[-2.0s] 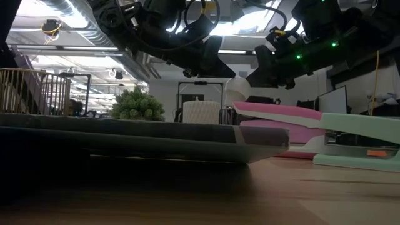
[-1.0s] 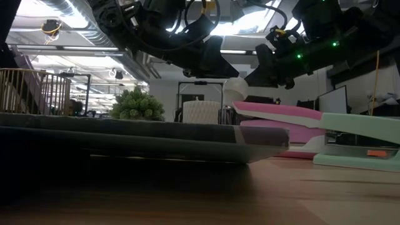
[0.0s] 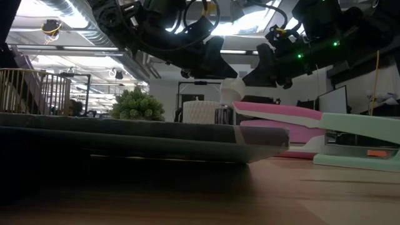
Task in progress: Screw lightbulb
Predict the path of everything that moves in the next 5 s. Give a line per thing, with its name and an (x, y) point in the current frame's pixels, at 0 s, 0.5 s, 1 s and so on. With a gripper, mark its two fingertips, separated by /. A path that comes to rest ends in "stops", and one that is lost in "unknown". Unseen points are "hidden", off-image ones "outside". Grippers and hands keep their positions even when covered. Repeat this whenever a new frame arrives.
robot's left gripper: (228, 78)/(235, 76) (229, 76)/(236, 75) (229, 75)/(236, 74) (229, 75)/(236, 74) (229, 75)/(236, 74) (228, 75)/(238, 74) (223, 71)/(232, 67) (203, 97)/(212, 94) (204, 95)/(215, 92) (211, 95)/(222, 90) (216, 98)/(227, 93)

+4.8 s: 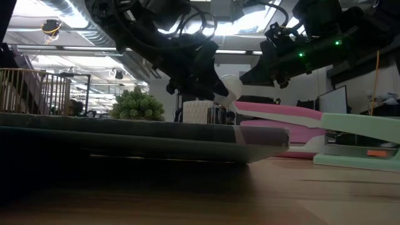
white light bulb: (227, 91) (228, 91) (228, 91) (227, 90) (228, 90) (229, 89) (230, 88) (231, 87) (232, 84) (231, 77) (225, 78)
chrome bulb socket: (217, 119) (217, 119) (217, 118) (217, 118) (219, 118) (221, 118) (224, 118) (225, 117) (229, 114) (229, 115) (228, 118)
robot's left gripper: (215, 99)/(226, 94) (217, 98)/(227, 93) (217, 98)/(227, 94) (217, 98)/(227, 94) (219, 96)/(227, 92) (221, 95)/(227, 92) (221, 95)/(228, 92) (224, 97)/(234, 92) (229, 97)/(239, 92) (229, 87)/(238, 81) (222, 88)/(232, 83)
robot's right gripper: (237, 73)/(238, 74) (237, 73)/(238, 74) (237, 73)/(238, 74) (237, 72)/(238, 73) (236, 71)/(237, 72) (235, 68)/(236, 69) (235, 69)/(236, 70) (235, 69)/(235, 70) (234, 66)/(234, 68) (233, 58)/(233, 59) (236, 67)/(237, 68)

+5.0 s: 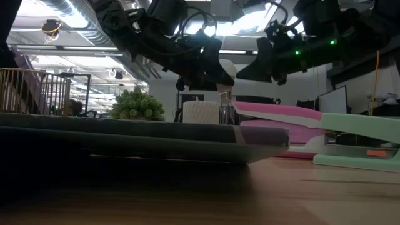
white light bulb: (225, 78) (208, 107) (206, 123) (208, 130) stops
robot's left gripper: (222, 88)/(232, 83) (201, 117)/(211, 116) (196, 129)/(205, 129) (195, 135)/(204, 135) (182, 88)/(190, 82) (105, 53)/(106, 50) (114, 82)/(114, 81) (129, 72)/(129, 72) (122, 66)/(122, 66) (112, 56)/(112, 56) (106, 57)/(106, 57)
robot's right gripper: (236, 67)/(237, 68) (240, 82)/(241, 82) (240, 81)/(240, 82) (240, 82)/(241, 82) (238, 70)/(238, 71) (275, 15)/(274, 17) (317, 38)/(316, 41) (313, 66)/(312, 68) (313, 67)/(312, 69) (312, 68)/(311, 70) (311, 59)/(310, 61)

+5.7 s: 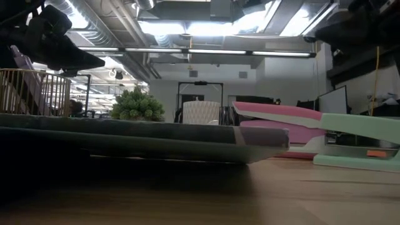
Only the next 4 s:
robot's right gripper: (319, 23)/(317, 25) (327, 27)/(326, 29) (322, 48)/(320, 50) (322, 53)/(321, 55) stops

